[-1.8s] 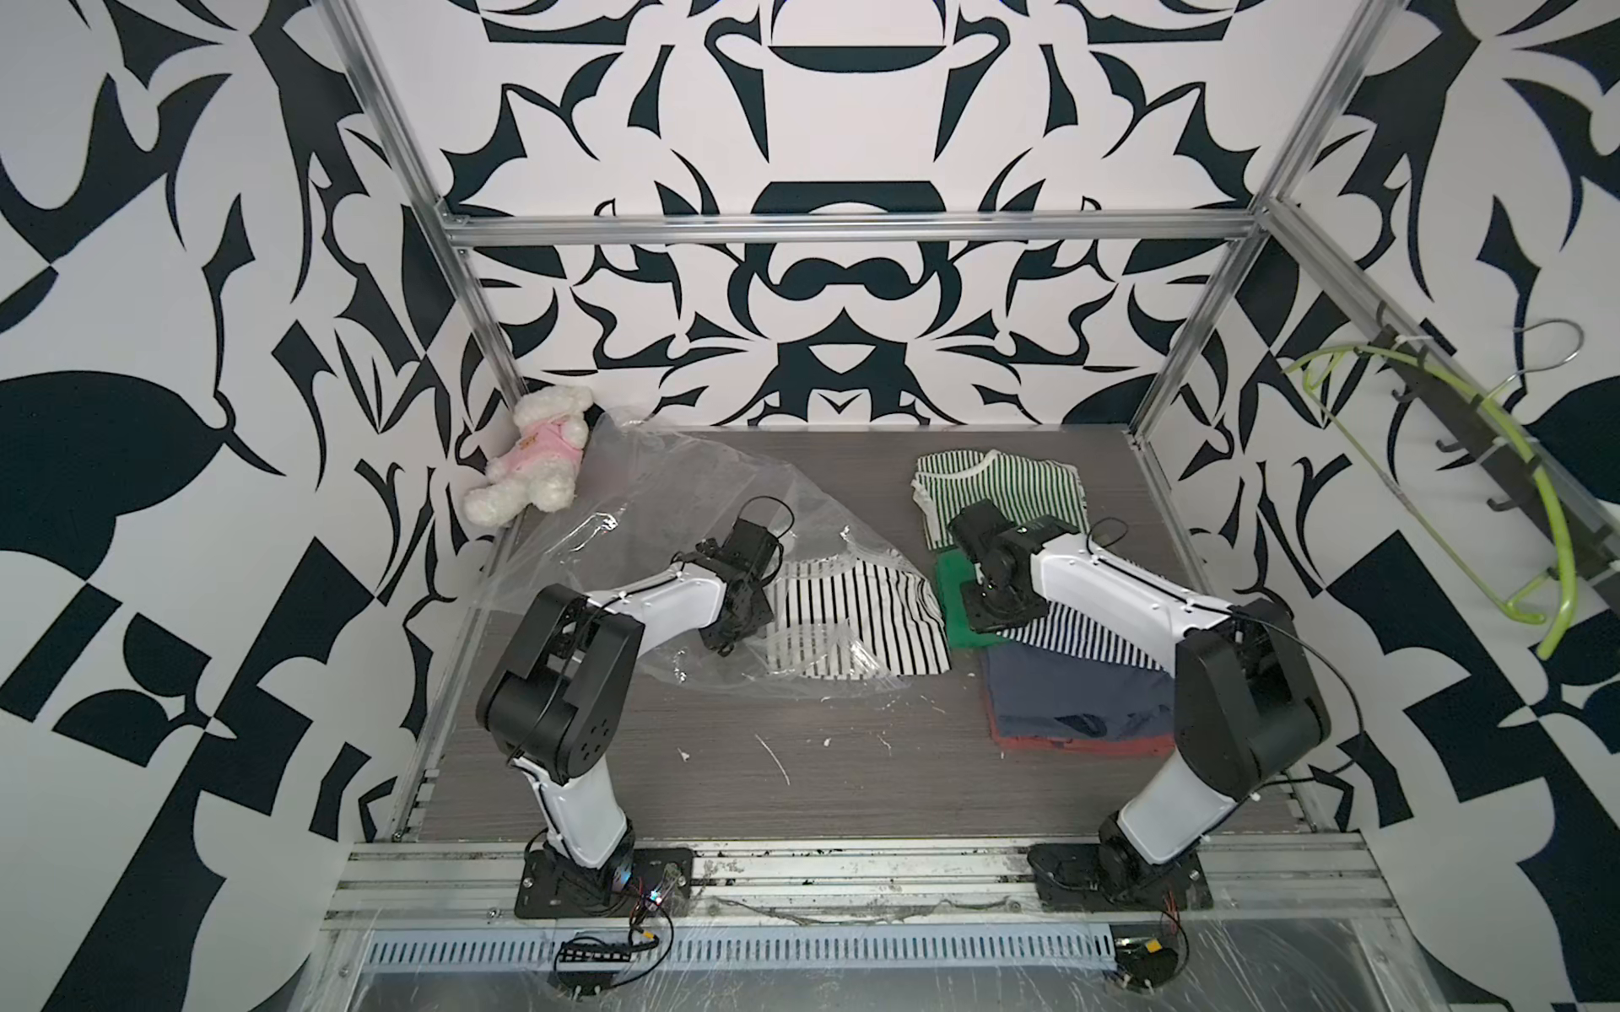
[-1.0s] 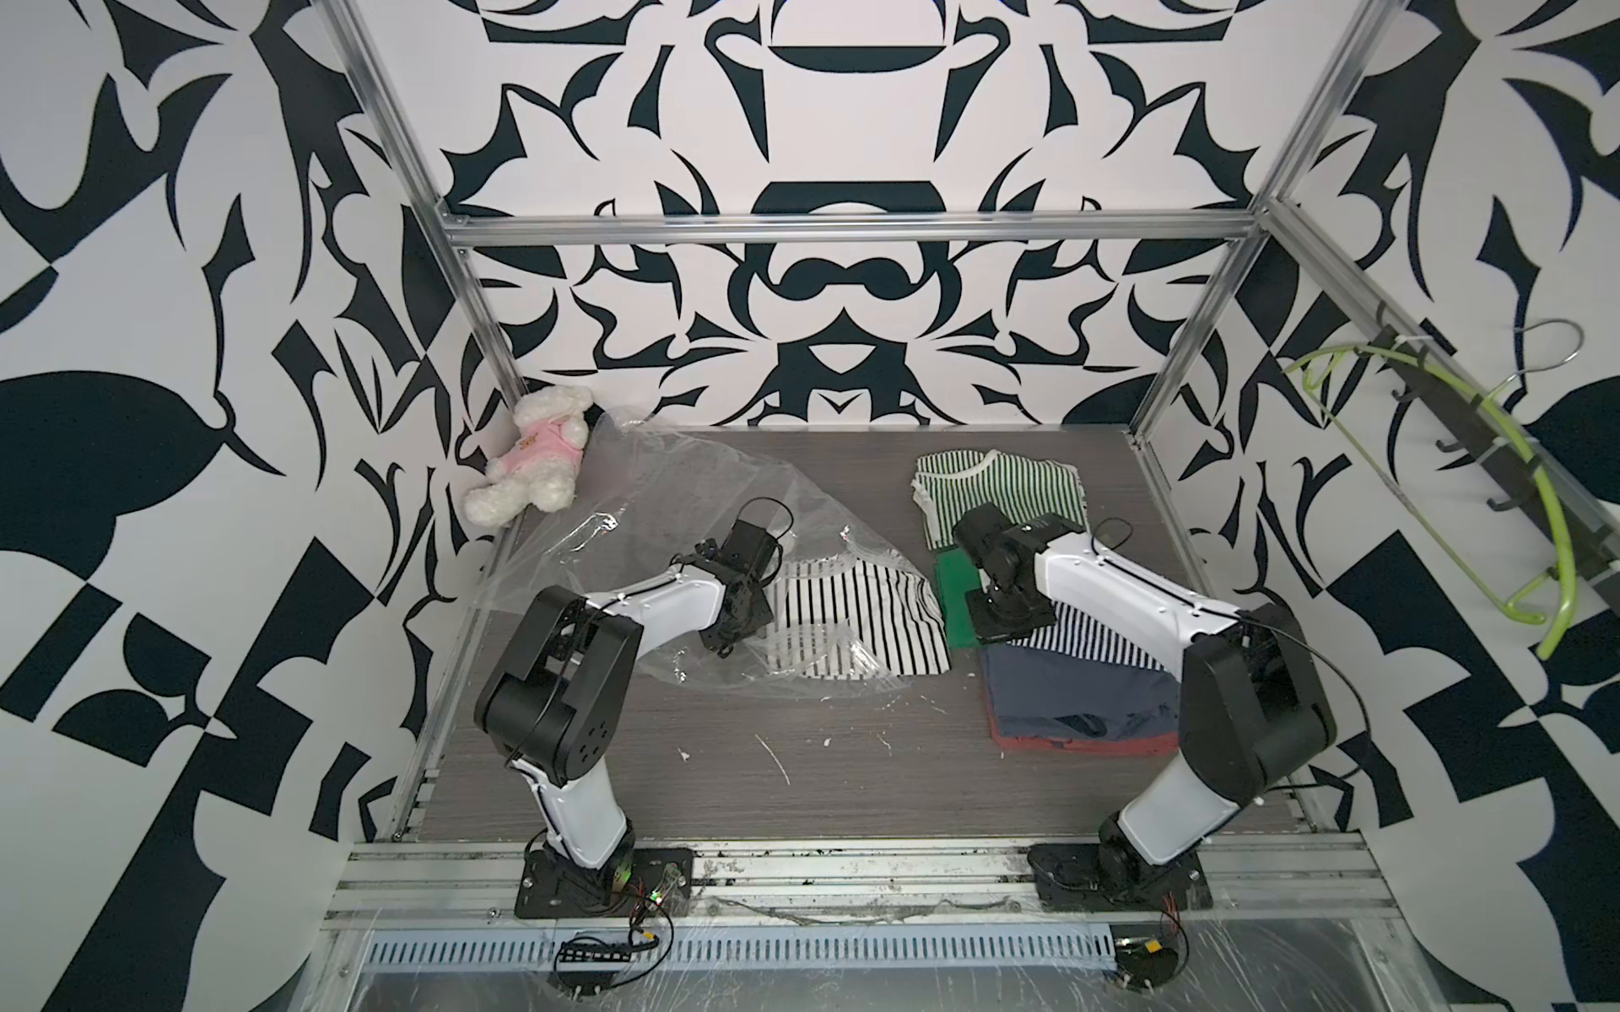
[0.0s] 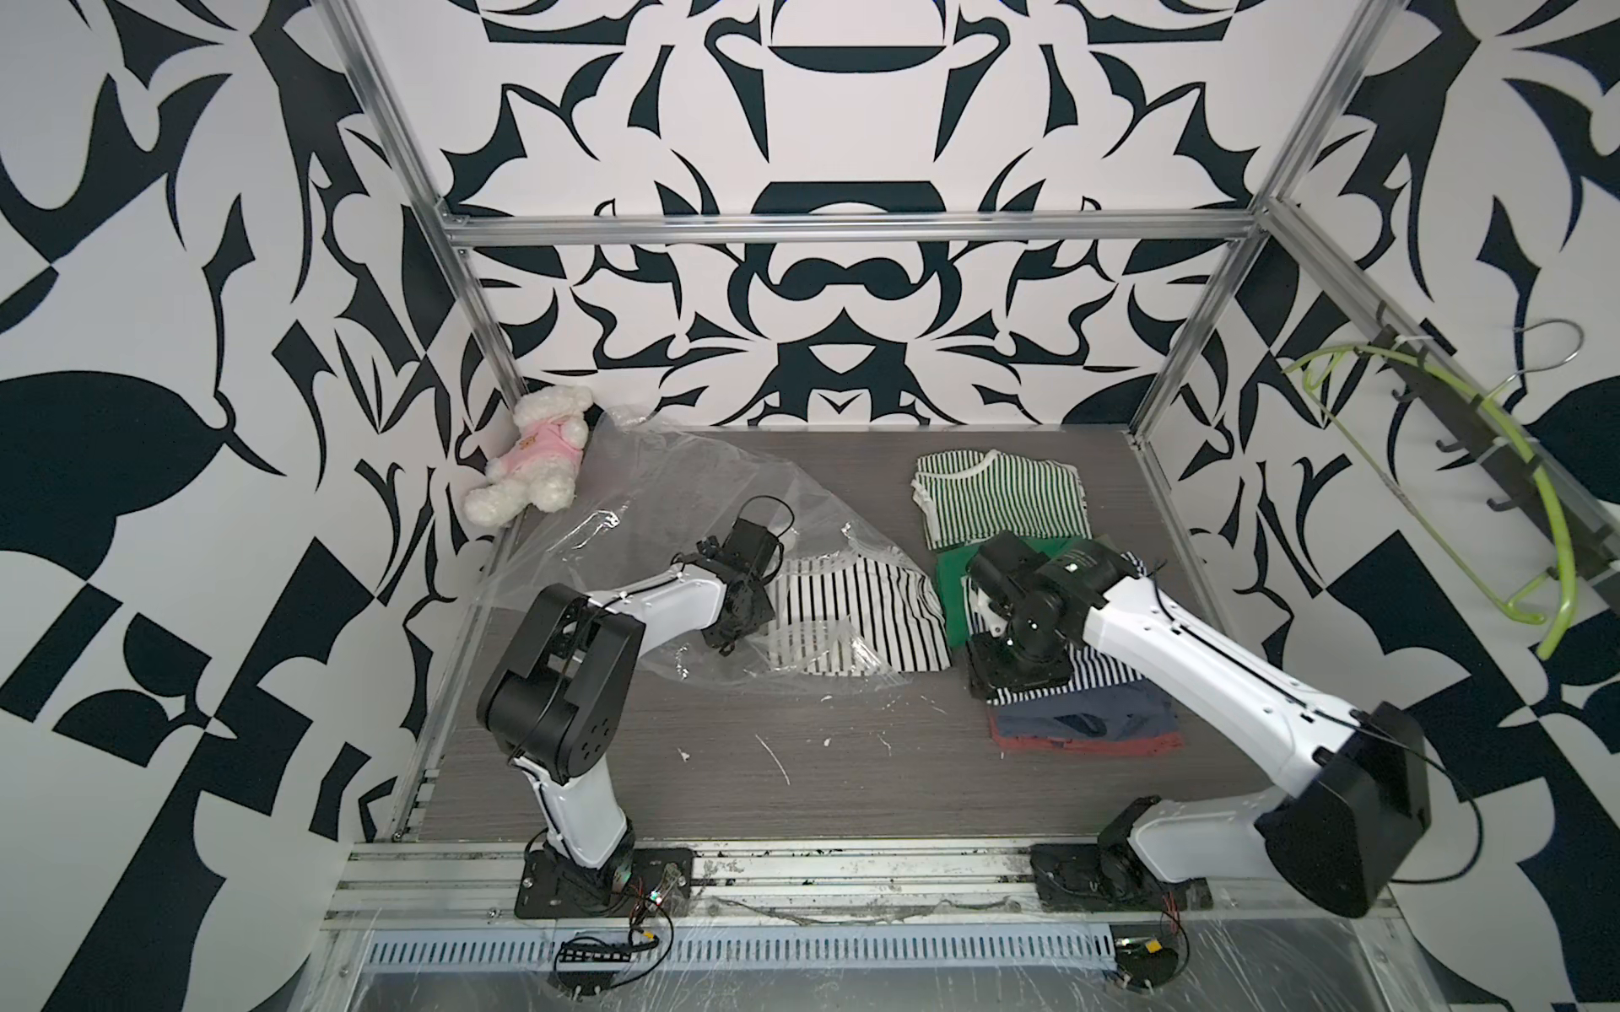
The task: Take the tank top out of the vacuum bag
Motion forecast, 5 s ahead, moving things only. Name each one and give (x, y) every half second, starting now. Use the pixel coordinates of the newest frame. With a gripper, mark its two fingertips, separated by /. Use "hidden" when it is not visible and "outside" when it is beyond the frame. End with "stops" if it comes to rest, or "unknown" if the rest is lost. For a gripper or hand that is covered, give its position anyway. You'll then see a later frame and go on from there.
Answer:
right gripper: (975, 691)/(990, 698) (1100, 647)/(1111, 658) (1130, 645)/(1140, 658) (1133, 645)/(1144, 661) (1129, 665)/(1144, 686) (1100, 619)/(1112, 639) (944, 594)/(950, 614) (907, 590)/(915, 608) (881, 594)/(888, 612) (883, 587)/(889, 606) (894, 556)/(896, 583)

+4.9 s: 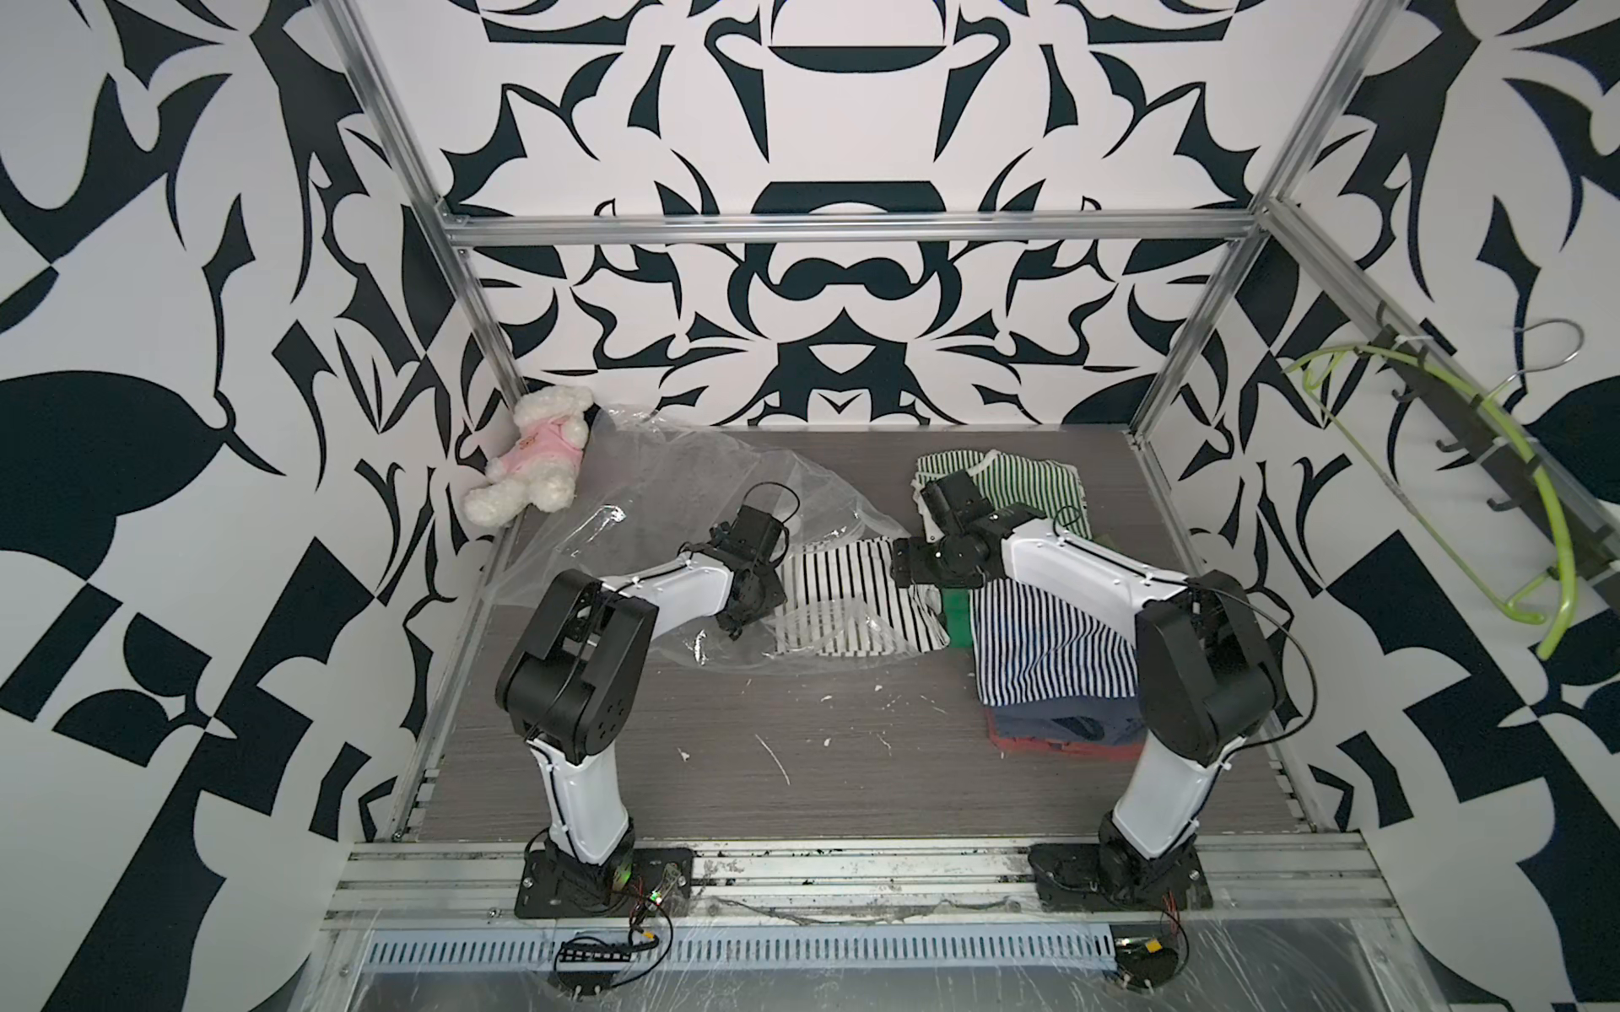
black-and-white striped tank top: (856, 600) (856, 599) (856, 598) (856, 596) (868, 557) (909, 517) (955, 503) (989, 502) (1007, 501) stops
clear plastic vacuum bag: (706, 546) (706, 546) (706, 546) (706, 545) (711, 533) (715, 521) stops
left gripper: (726, 630)/(739, 635) (726, 630)/(739, 635) (726, 630)/(739, 635) (726, 628)/(739, 634) (737, 599)/(750, 604) (738, 567)/(751, 572) (728, 555)/(741, 560) (720, 556)/(732, 561) (708, 557)/(721, 562) (697, 565)/(710, 570) (696, 571)/(709, 576)
right gripper: (894, 554)/(896, 582) (894, 567)/(898, 588) (894, 579)/(900, 595) (898, 577)/(906, 589) (907, 529)/(915, 540) (948, 484)/(954, 495) (1000, 469)/(1005, 479) (1038, 470)/(1043, 480) (1059, 471)/(1064, 481) (1067, 457)/(1061, 481) (1024, 479)/(1019, 500)

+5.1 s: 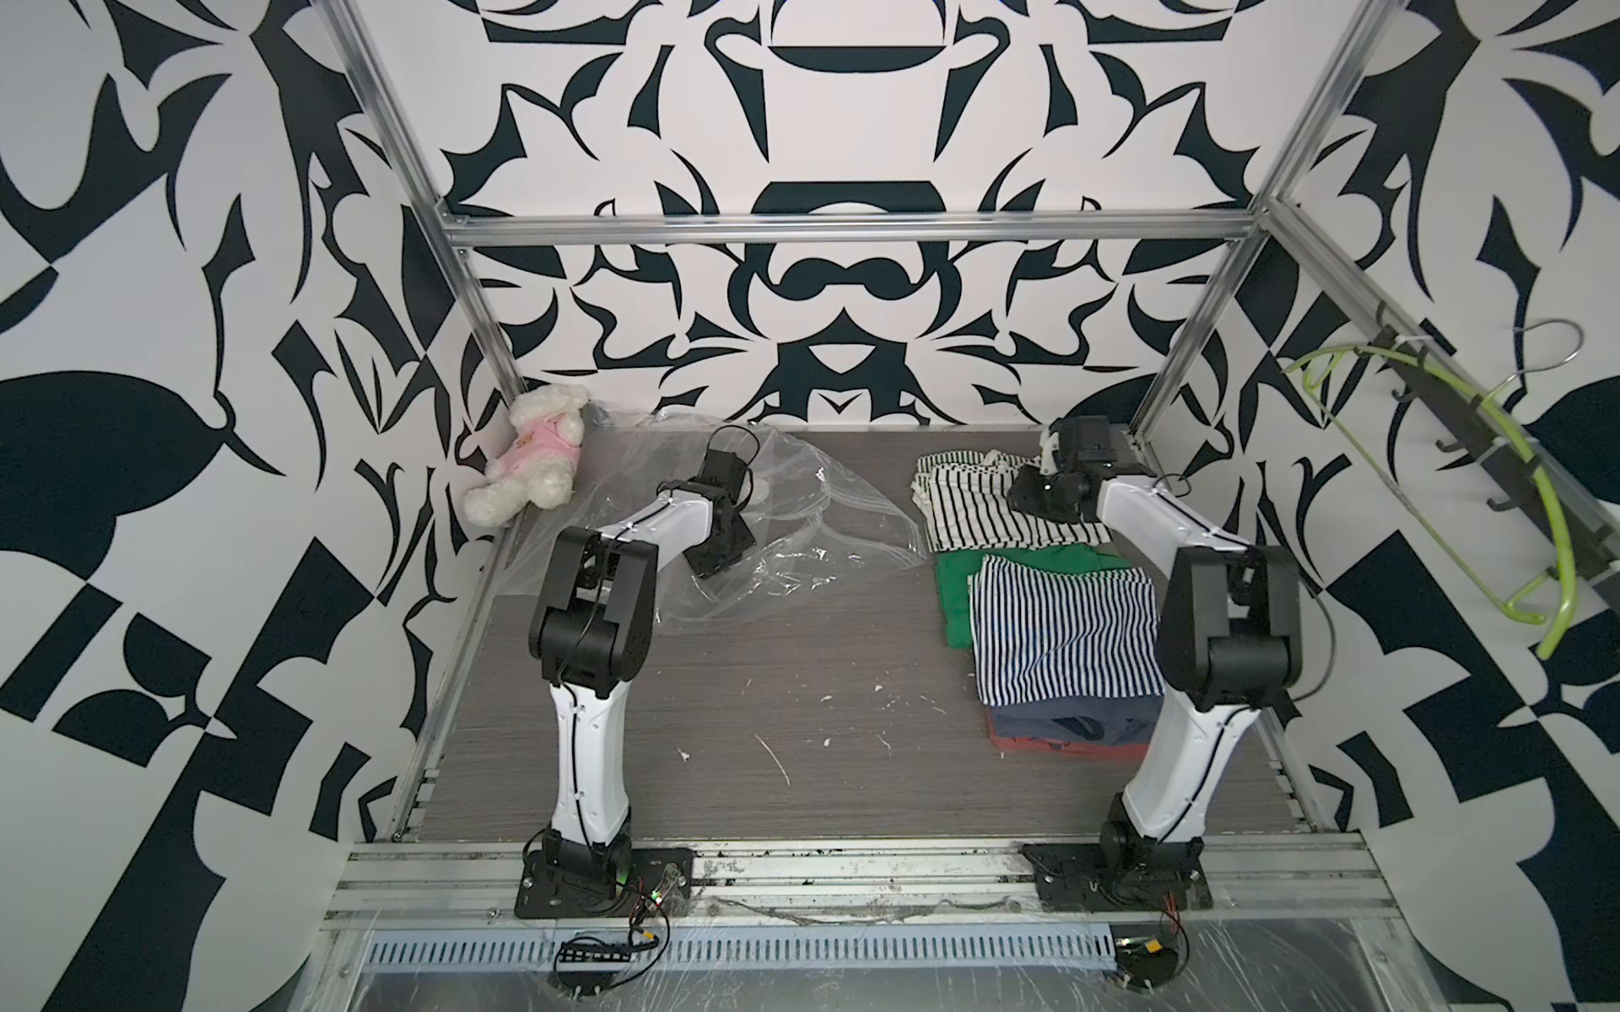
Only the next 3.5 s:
clear plastic vacuum bag: (704, 519) (708, 523) (716, 530) (726, 540) stops
left gripper: (696, 572)/(709, 577) (707, 576)/(719, 581) (748, 543)/(759, 557) (791, 495)/(799, 531) (728, 555)/(731, 595) (681, 587)/(683, 627) stops
right gripper: (1018, 483)/(1012, 503) (1007, 467)/(1000, 488) (1004, 471)/(999, 495) (1024, 525)/(1024, 554) (1044, 579)/(1044, 610) (1030, 595)/(1030, 625) stops

